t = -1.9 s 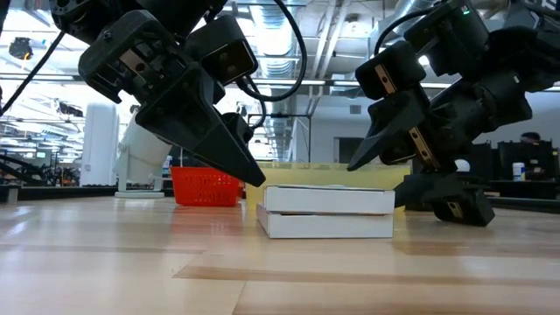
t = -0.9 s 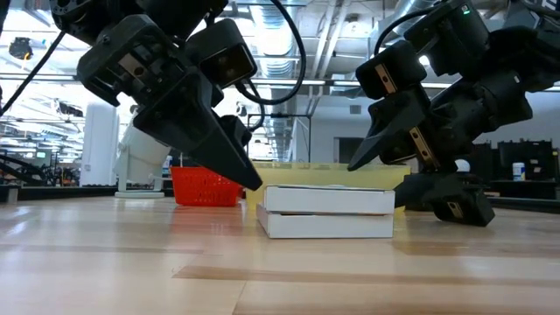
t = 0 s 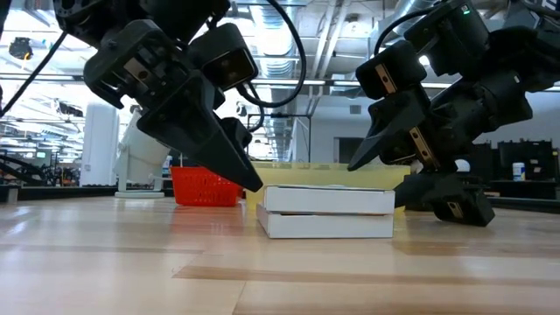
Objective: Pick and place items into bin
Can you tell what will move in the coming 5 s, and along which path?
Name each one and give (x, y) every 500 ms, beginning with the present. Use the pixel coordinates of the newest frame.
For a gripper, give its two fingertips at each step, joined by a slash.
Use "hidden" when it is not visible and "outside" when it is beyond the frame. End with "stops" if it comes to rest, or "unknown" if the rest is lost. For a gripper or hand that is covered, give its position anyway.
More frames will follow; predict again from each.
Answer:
flat white cardboard box: (328, 199) (328, 199) (328, 199) (329, 199) (333, 199) (337, 199) (341, 199) (345, 199) (347, 199) (352, 197) (358, 193)
flat white cardboard box: (325, 221) (325, 221) (325, 221) (325, 221) (325, 221) (325, 221) (328, 221) (334, 221) stops
robot's left gripper: (258, 187)/(243, 176) (265, 181)/(250, 169) (252, 195)/(236, 184) (256, 191)/(240, 180) (258, 189)/(242, 178) (264, 181)/(249, 169) (264, 214)/(247, 204) (261, 219)/(244, 211) (249, 223)/(232, 215) (274, 197)/(258, 185) (291, 186)/(279, 175)
robot's right gripper: (359, 191)/(379, 224) (359, 191)/(379, 224) (358, 191)/(378, 224) (355, 190)/(375, 222) (350, 192)/(370, 223) stops

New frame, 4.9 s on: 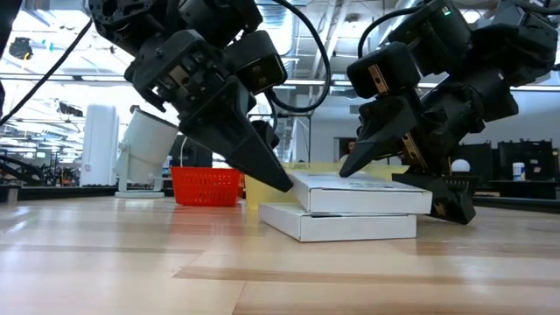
flat white cardboard box: (356, 193) (363, 191) (356, 186) (370, 172) (400, 145) (428, 131) (437, 142) (444, 164) (441, 169) (439, 179) (443, 186)
flat white cardboard box: (336, 221) (336, 221) (333, 221) (345, 220) stops
robot's left gripper: (288, 188)/(276, 177) (295, 181)/(283, 170) (296, 180)/(284, 169) (303, 172)/(292, 160) (305, 170)/(295, 157) (305, 170)/(295, 157) (305, 169)/(295, 157) (305, 170)/(294, 157) (304, 172)/(292, 160) (304, 172)/(292, 160) (298, 177)/(286, 166)
robot's right gripper: (350, 191)/(369, 223) (351, 193)/(368, 221) (348, 189)/(357, 206) (352, 162)/(356, 171) (381, 131)/(384, 138) (418, 122)/(421, 126) (431, 136)/(435, 139) (434, 160)/(438, 162) (429, 166)/(435, 169) (426, 163)/(434, 168) (425, 118)/(432, 123)

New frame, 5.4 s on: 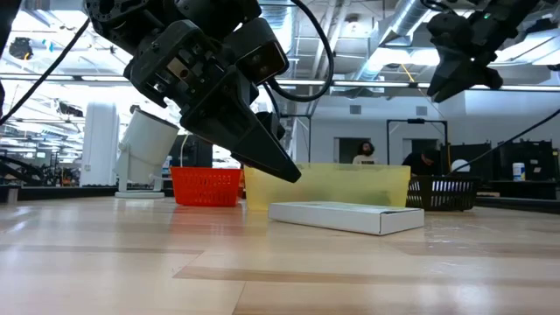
robot's left gripper: (296, 177)/(283, 166) (302, 170)/(292, 156) (268, 204)/(266, 199) (246, 220)/(246, 214) (255, 213)/(261, 206) (252, 242)/(256, 238) (270, 240)/(274, 237) (278, 235)/(282, 231) stops
robot's right gripper: (429, 96)/(435, 101) (406, 121)/(411, 128) (400, 167)/(404, 173) (412, 169)/(413, 175) (429, 178)/(428, 183) (417, 219)/(415, 219) (406, 199)/(401, 202) (415, 198)/(408, 199) (404, 203)/(397, 206) (405, 202)/(398, 204) (387, 196)/(382, 200)

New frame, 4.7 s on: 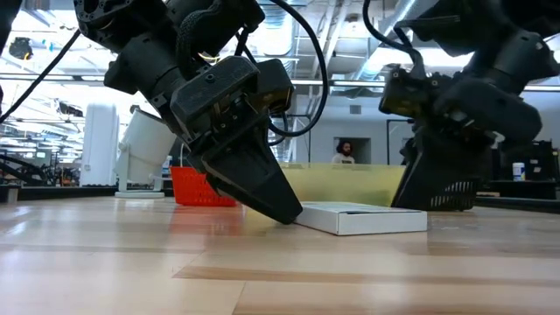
flat white cardboard box: (355, 218) (357, 218) (362, 219) (367, 220) (369, 220) (369, 220) (369, 220) (369, 220) (381, 221) stops
robot's left gripper: (281, 233)/(285, 229) (282, 232)/(286, 229) (281, 233)/(285, 230) (288, 227)/(282, 229) (287, 205)/(277, 218) (290, 199)/(280, 211) (313, 189)/(313, 189) (321, 187)/(321, 187) (321, 218)/(321, 218) (311, 230)/(311, 230) (304, 235)/(304, 235)
robot's right gripper: (399, 208)/(394, 209) (377, 193)/(371, 197) (361, 196)/(350, 199) (402, 165)/(394, 165) (407, 198)/(398, 194) (423, 202)/(413, 198) (421, 165)/(413, 162) (425, 174)/(418, 171) (422, 174)/(415, 170) (420, 173)/(412, 168) (421, 173)/(411, 168)

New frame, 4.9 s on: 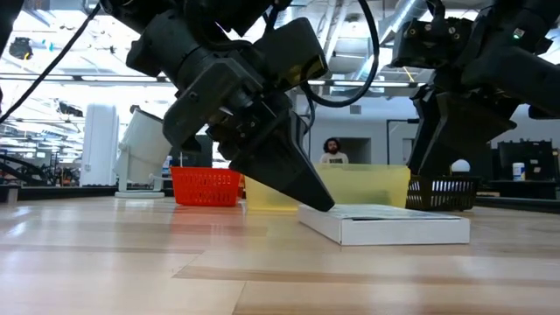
flat white cardboard box: (382, 224) (378, 225) (366, 224) (354, 223) (349, 223) (335, 223) (329, 223) (322, 223) (315, 222) (308, 221) (304, 222)
robot's left gripper: (305, 235)/(305, 235) (301, 232)/(301, 232) (293, 217)/(293, 217) (289, 213)/(289, 213) (286, 223)/(286, 223) (269, 231)/(269, 231) (270, 224)/(270, 224) (248, 231)/(248, 231) (243, 235)/(243, 235) (240, 236)/(240, 236) (236, 236)/(236, 236)
robot's right gripper: (421, 173)/(411, 168) (418, 172)/(409, 166) (417, 172)/(409, 166) (415, 171)/(407, 165) (412, 168)/(404, 163) (411, 168)/(403, 163) (406, 165)/(399, 160) (405, 165)/(398, 159) (402, 163)/(396, 158) (391, 156)/(387, 152) (388, 137)/(376, 148)

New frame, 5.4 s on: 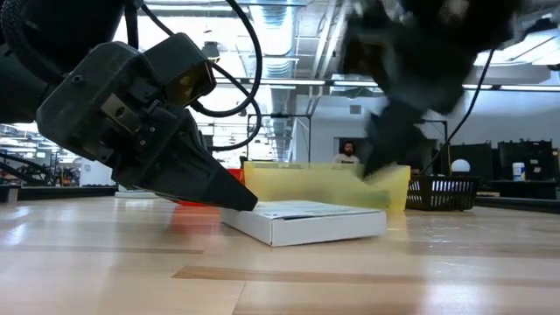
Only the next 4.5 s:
flat white cardboard box: (302, 222) (295, 222) (288, 222) (281, 221) (284, 216) (287, 211) (291, 207) (289, 204) (289, 199) (292, 199)
robot's left gripper: (233, 236)/(233, 236) (228, 231)/(228, 231) (223, 230)/(223, 230) (215, 230)/(215, 230) (218, 249)/(218, 249) (208, 252)/(208, 252) (208, 251)/(208, 251) (208, 251)/(208, 251) (209, 250)/(209, 250) (204, 259)/(204, 259)
robot's right gripper: (371, 141)/(359, 170) (357, 129)/(358, 169) (341, 126)/(346, 165) (334, 131)/(342, 168) (333, 130)/(341, 167) (331, 128)/(341, 166) (338, 157)/(351, 196) (306, 136)/(320, 182) (303, 140)/(315, 179) (306, 149)/(316, 180)

